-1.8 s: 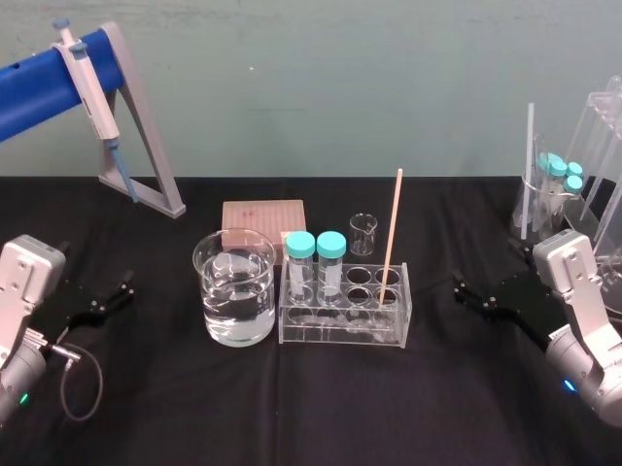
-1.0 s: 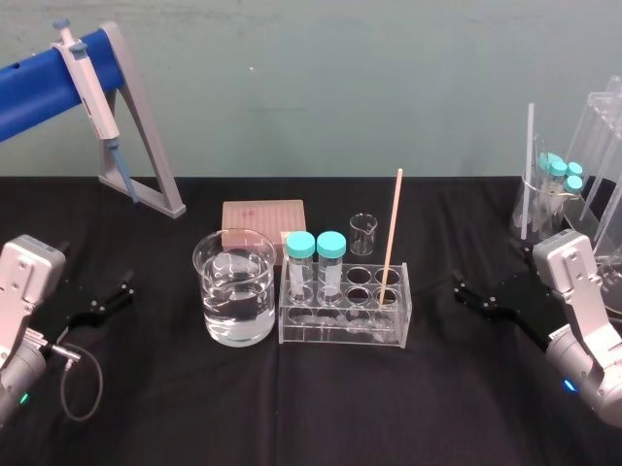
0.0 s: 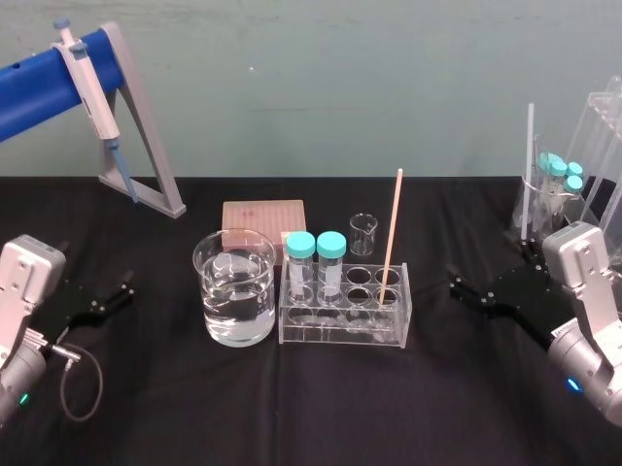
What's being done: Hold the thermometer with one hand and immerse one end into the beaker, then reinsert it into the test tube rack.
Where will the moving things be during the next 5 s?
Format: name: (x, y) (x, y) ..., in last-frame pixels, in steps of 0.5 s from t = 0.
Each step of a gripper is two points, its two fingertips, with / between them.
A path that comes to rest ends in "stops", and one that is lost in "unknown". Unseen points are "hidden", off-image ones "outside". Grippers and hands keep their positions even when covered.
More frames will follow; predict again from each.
wooden stick thermometer: (391, 239) (391, 239) (391, 239) (391, 239) (391, 239) (391, 239) (391, 239) (391, 238) (389, 214) (383, 162) (341, 133)
robot's right gripper: (446, 264)/(499, 235) (417, 241)/(468, 218) (381, 231)/(425, 218) (361, 228)/(406, 211) (360, 217)/(405, 201) (355, 208)/(390, 196) (370, 206)/(384, 202) (378, 204)/(381, 203) (379, 191)/(383, 189) (398, 130)/(402, 128) (321, 87)/(324, 85)

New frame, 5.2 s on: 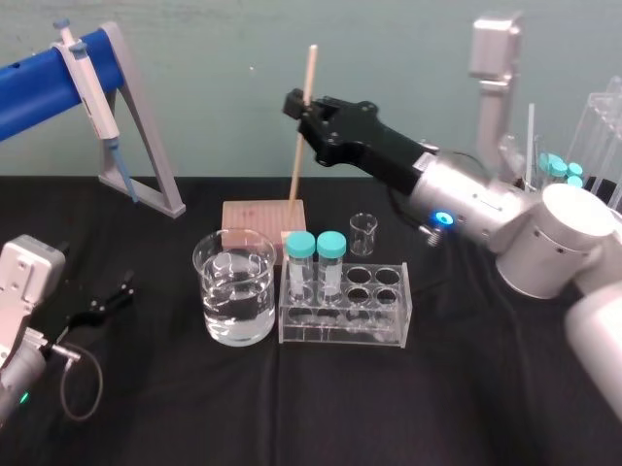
wooden stick thermometer: (301, 134) (238, 169) (219, 203) (223, 221) (227, 226) stops
robot's right gripper: (282, 98)/(285, 96) (211, 136)/(214, 134) (196, 172)/(199, 170) (199, 192)/(202, 190) (209, 196)/(211, 194) stops

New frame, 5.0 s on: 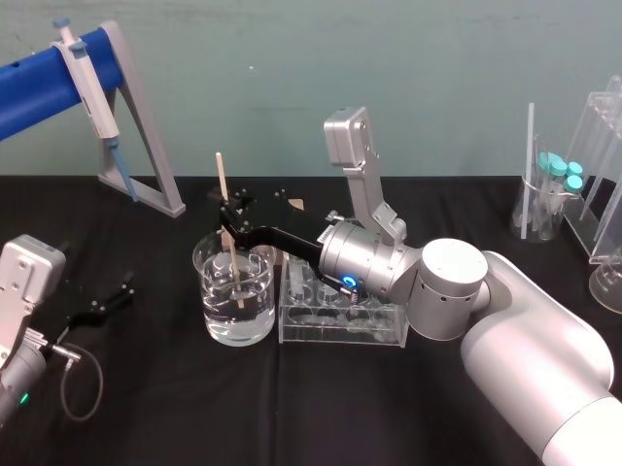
wooden stick thermometer: (230, 230) (230, 230) (230, 230) (230, 230) (230, 230) (230, 230) (230, 230) (230, 230) (231, 220) (252, 159) (324, 119)
robot's right gripper: (207, 196)/(210, 193) (207, 196)/(210, 194) (207, 196)/(210, 193) (207, 196)/(210, 194) (207, 196)/(210, 194) (207, 196)/(210, 194) (207, 196)/(210, 194) (207, 196)/(210, 194) (207, 192)/(210, 189) (217, 116)/(221, 114) (314, 73)/(318, 71)

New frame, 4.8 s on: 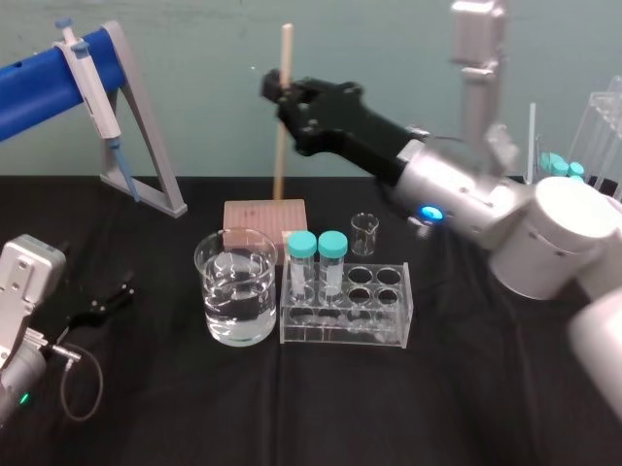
wooden stick thermometer: (283, 116) (387, 125) (409, 176) (404, 187) (399, 200) (395, 209) (388, 218) (382, 228) (379, 235) (387, 234) (386, 243)
robot's right gripper: (267, 79)/(270, 76) (373, 88)/(376, 86) (393, 140)/(397, 139) (385, 151)/(388, 150) (384, 165)/(387, 164) (381, 174)/(384, 173) (373, 186)/(377, 184) (364, 198)/(367, 197) (365, 204)/(368, 202) (368, 205)/(377, 201) (360, 208)/(389, 196)

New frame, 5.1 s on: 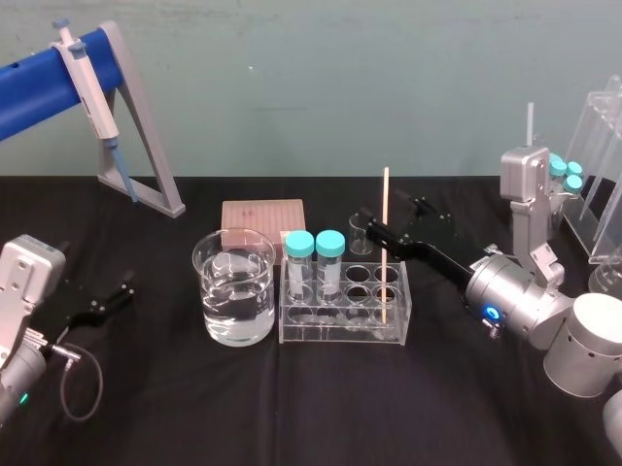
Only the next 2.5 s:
robot's right gripper: (359, 209)/(393, 195) (367, 190)/(414, 169) (446, 187)/(503, 179) (428, 223)/(481, 217) (424, 227)/(476, 221) (424, 227)/(476, 221)

